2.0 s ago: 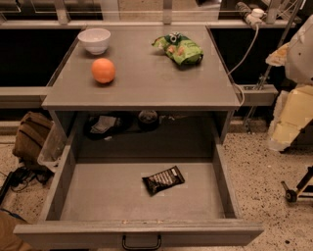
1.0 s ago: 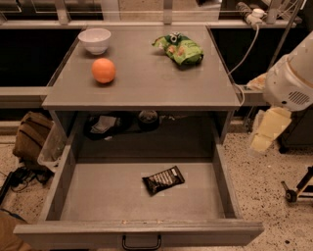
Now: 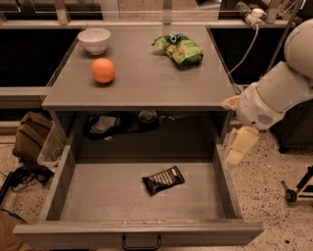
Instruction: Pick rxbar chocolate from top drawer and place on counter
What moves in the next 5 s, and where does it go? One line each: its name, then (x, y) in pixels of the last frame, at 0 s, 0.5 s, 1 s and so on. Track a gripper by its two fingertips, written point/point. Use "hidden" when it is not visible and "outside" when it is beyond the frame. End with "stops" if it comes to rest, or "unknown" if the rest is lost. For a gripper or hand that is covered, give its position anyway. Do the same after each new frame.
robot gripper with yellow fingers: (222, 104)/(229, 166) (195, 114)/(207, 175) (186, 117)/(200, 178) (174, 127)/(186, 185) (163, 135)/(175, 190) (161, 141)/(173, 197) (158, 145)/(170, 200) (156, 147)/(168, 201) (153, 148)/(167, 200) (154, 150)/(168, 202) (156, 151)/(167, 204)

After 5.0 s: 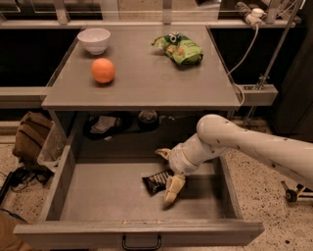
black rxbar chocolate bar: (163, 180) (163, 180) (163, 180) (164, 180) (165, 180) (166, 178) (167, 173) (168, 134) (169, 120) (170, 113) (170, 92)
robot gripper with yellow fingers: (156, 151)/(167, 204) (156, 154)/(167, 205) (155, 159)/(162, 201) (155, 167)/(158, 190) (155, 169)/(157, 186) (156, 167)/(157, 184) (157, 162)/(159, 179) (158, 124)/(160, 143) (160, 109)/(161, 129) (161, 100)/(163, 120) (161, 79)/(162, 98)

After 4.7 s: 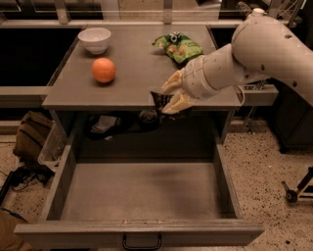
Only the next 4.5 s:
black rxbar chocolate bar: (170, 106) (170, 85) (166, 77) (167, 74) (166, 74) (166, 76) stops
robot gripper with yellow fingers: (161, 92)/(163, 112) (161, 72)/(162, 91) (156, 66)/(157, 79) (158, 63)/(159, 70) (159, 56)/(161, 72) (160, 46)/(164, 80) (161, 36)/(166, 89) (170, 23)/(174, 86) (208, 10)/(210, 61) (238, 4)/(241, 41)

